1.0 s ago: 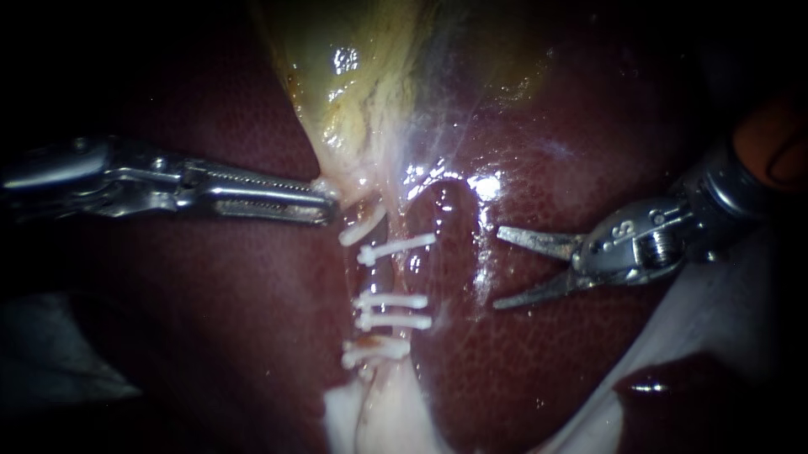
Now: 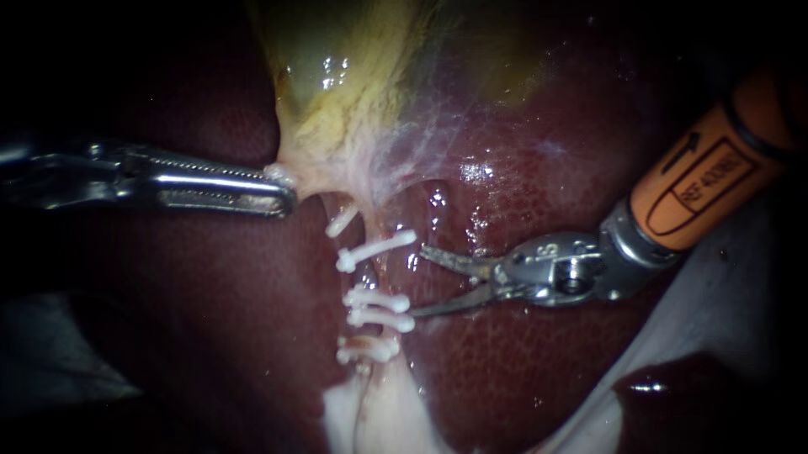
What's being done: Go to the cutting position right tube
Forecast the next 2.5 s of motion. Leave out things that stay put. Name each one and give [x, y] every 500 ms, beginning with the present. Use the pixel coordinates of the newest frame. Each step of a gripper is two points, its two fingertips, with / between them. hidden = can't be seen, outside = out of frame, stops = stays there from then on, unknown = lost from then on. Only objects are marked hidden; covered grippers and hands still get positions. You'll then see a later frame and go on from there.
intact tissue tube with white clips: [381, 277] [379, 278] [377, 278] [369, 279] [362, 279] [359, 281]
right gripper: [420, 250]/[407, 314] [389, 259]/[379, 315] [358, 268]/[352, 315] [306, 266]/[310, 314] [284, 263]/[284, 310] [278, 266]/[279, 315]

